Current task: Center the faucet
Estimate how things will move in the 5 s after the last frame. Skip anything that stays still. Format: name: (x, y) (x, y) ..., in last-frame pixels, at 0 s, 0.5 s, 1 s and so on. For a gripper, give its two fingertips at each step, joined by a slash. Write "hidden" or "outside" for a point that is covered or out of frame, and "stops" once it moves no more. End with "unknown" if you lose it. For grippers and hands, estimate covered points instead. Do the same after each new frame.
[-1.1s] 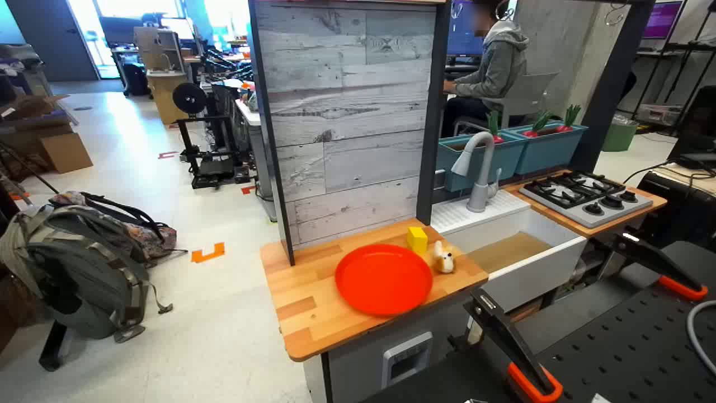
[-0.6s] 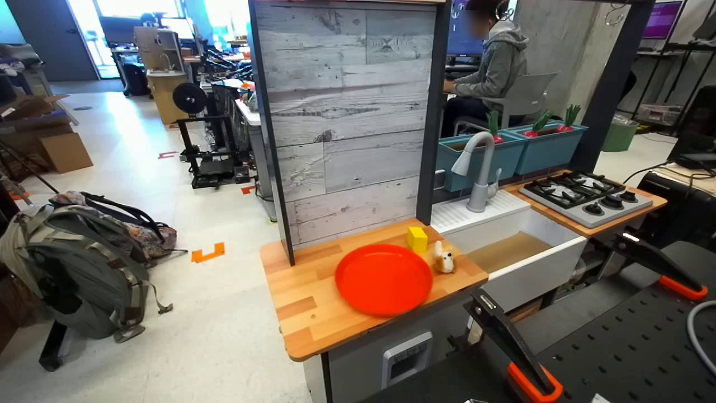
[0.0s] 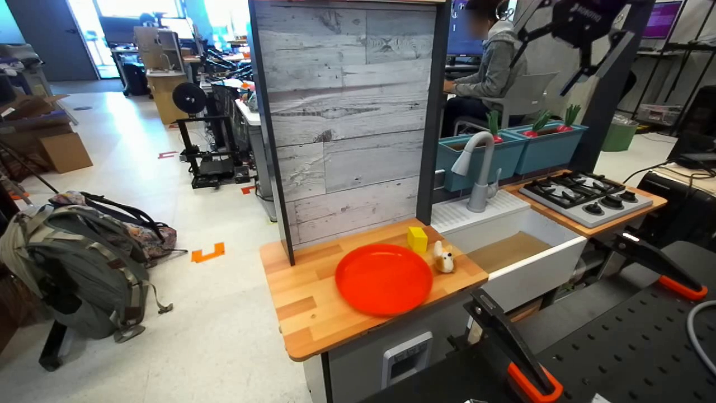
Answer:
gripper: (557, 96)/(511, 71) (553, 100)/(508, 76) (548, 117)/(507, 95) (535, 145)/(498, 126) (515, 155)/(480, 137) (499, 151)/(466, 133) (492, 156)/(463, 139) (479, 156)/(468, 149) (482, 155)/(473, 150) (495, 156)/(485, 153) (507, 155)/(496, 154)

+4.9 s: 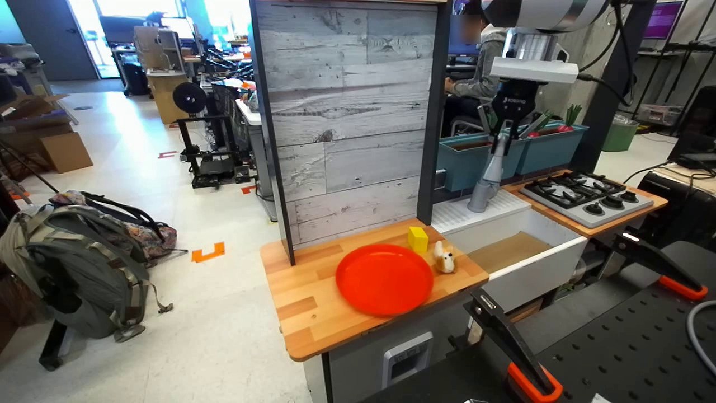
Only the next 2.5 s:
gripper: (504, 155)/(493, 153) (513, 155)/(502, 154) (522, 153)/(508, 154) (543, 152)/(508, 154) (543, 152)/(506, 151) (547, 124)/(507, 113)

